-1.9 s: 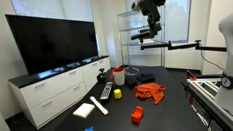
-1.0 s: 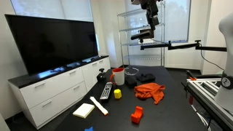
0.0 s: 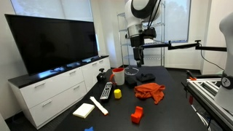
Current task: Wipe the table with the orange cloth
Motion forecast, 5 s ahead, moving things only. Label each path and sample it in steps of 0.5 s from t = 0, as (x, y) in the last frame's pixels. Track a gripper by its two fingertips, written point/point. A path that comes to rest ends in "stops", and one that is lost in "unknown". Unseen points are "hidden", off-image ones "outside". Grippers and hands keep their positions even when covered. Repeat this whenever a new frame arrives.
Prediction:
orange cloth: (150, 92) (150, 92) (150, 92) (150, 92) (150, 92) (149, 91) (147, 90) (147, 89) (150, 87) (153, 85) (152, 85)
gripper: (142, 65)/(140, 67) (145, 68)/(143, 72) (147, 67)/(145, 72) (149, 72)/(151, 78) (146, 79)/(149, 85) (147, 84)/(151, 91) (146, 87)/(148, 91) (145, 88)/(145, 89) (147, 83)/(148, 84) (151, 81)/(152, 82) (149, 85)/(150, 87)

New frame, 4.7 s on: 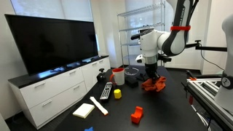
orange cloth: (154, 84) (151, 86) (148, 87) (151, 82) (152, 84) (149, 90) (149, 88) (151, 83) (150, 89) (148, 96) (147, 98)
gripper: (152, 83)/(153, 84) (146, 88)/(148, 89) (147, 85)/(148, 86) (151, 80)/(151, 82) (151, 82)/(152, 83) (146, 88)/(148, 89) (146, 88)/(148, 89) (150, 80)/(151, 81) (148, 86)/(150, 87) (145, 94)/(147, 95) (144, 94)/(148, 98)

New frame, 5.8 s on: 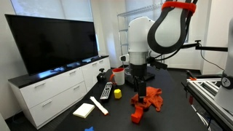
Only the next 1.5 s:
gripper: (136, 92)/(141, 102) (134, 73)/(136, 80) (143, 47)/(146, 48) (146, 47)/(149, 48)

